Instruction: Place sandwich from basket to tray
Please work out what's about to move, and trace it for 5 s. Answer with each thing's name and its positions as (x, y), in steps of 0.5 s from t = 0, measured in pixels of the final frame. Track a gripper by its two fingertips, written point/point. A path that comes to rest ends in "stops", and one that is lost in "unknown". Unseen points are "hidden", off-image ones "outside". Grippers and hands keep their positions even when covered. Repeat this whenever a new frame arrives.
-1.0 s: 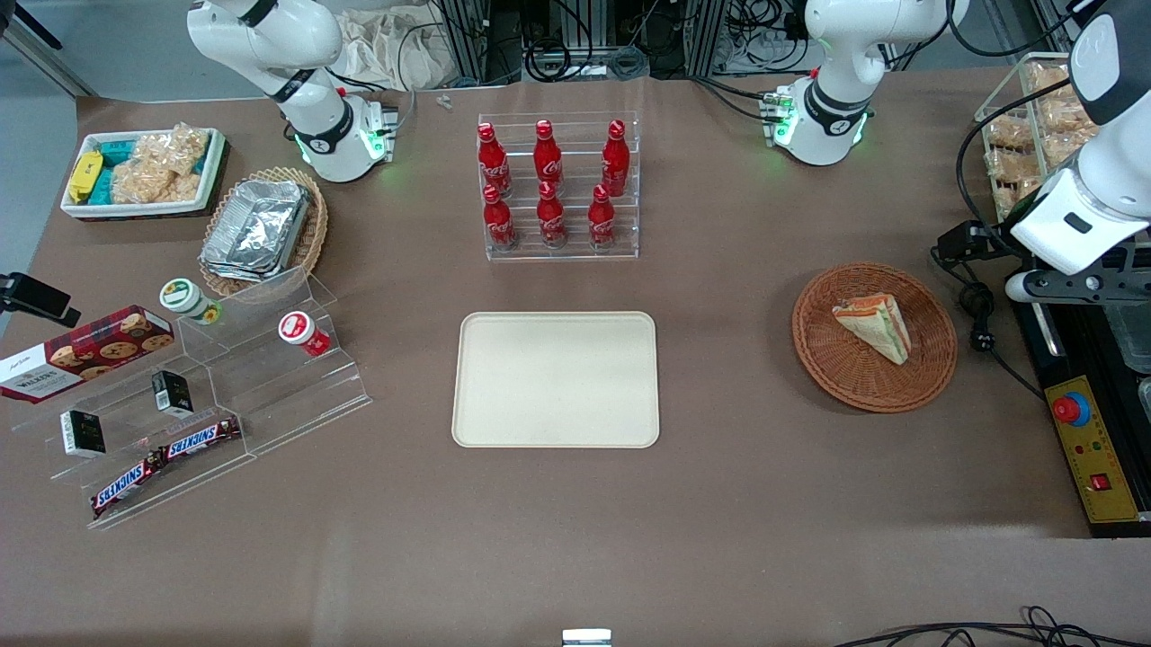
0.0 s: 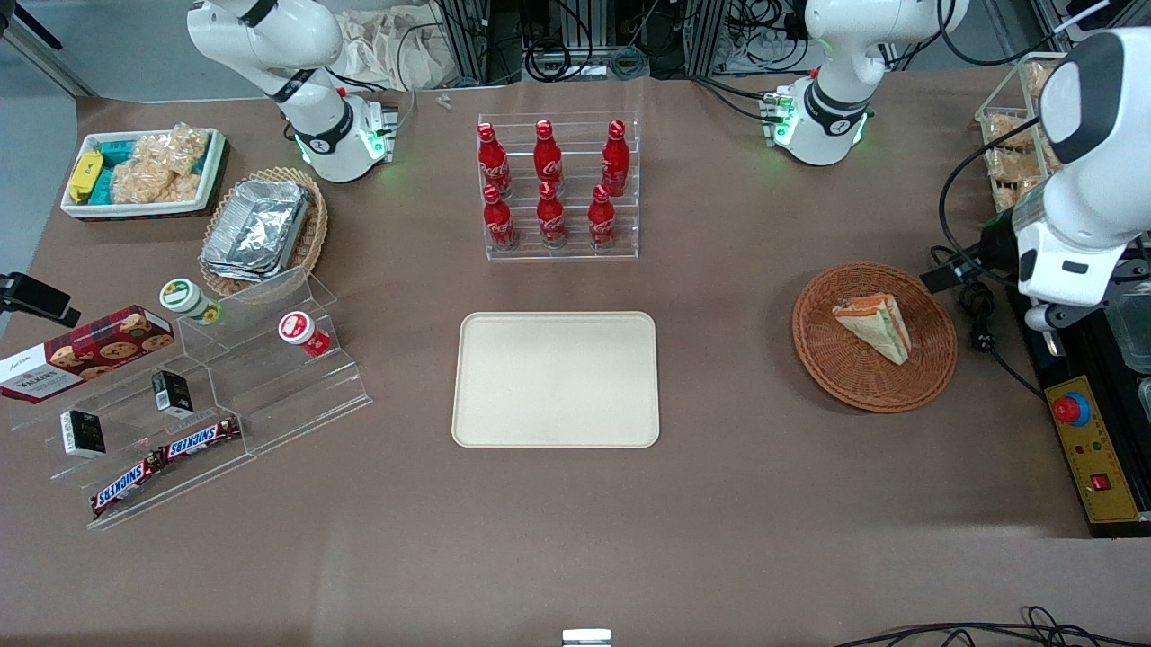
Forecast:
wrapped triangular sandwich: (876, 325) (876, 325) (876, 325) (876, 325) (876, 325) (876, 325) (897, 321) (946, 311) (942, 308) (806, 313) (688, 346)
gripper: (932, 292)/(985, 261) (909, 330)/(936, 286) (900, 337)/(921, 295) (882, 330)/(899, 291) (876, 332)/(889, 300) (878, 326)/(882, 316) (884, 330)/(888, 322) (944, 315)/(951, 306) (944, 309)/(954, 301) (797, 305)/(810, 301) (672, 332)/(683, 329)

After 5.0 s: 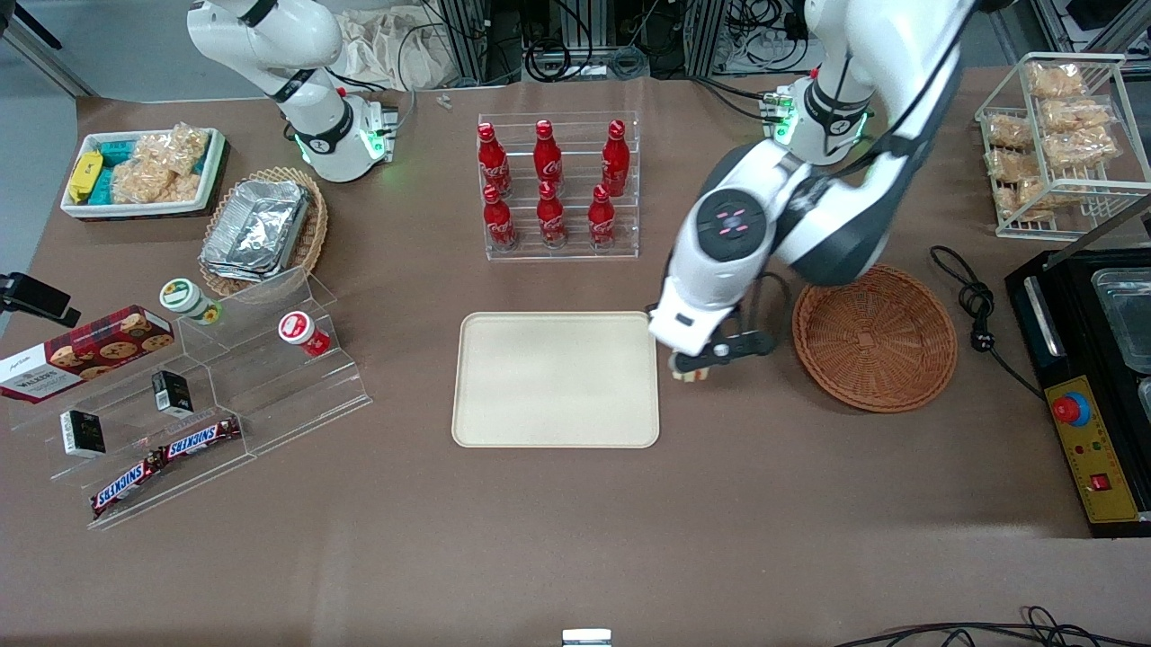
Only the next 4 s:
wrapped triangular sandwich: (691, 345) (633, 368) (624, 377) stops
gripper: (677, 331)/(688, 327) (622, 359)/(632, 356) (614, 374)/(623, 371) (604, 377)/(633, 370) (595, 380)/(641, 369) (593, 386)/(640, 374) (652, 388)/(705, 367) (800, 344)/(865, 331) (961, 293)/(1033, 298)

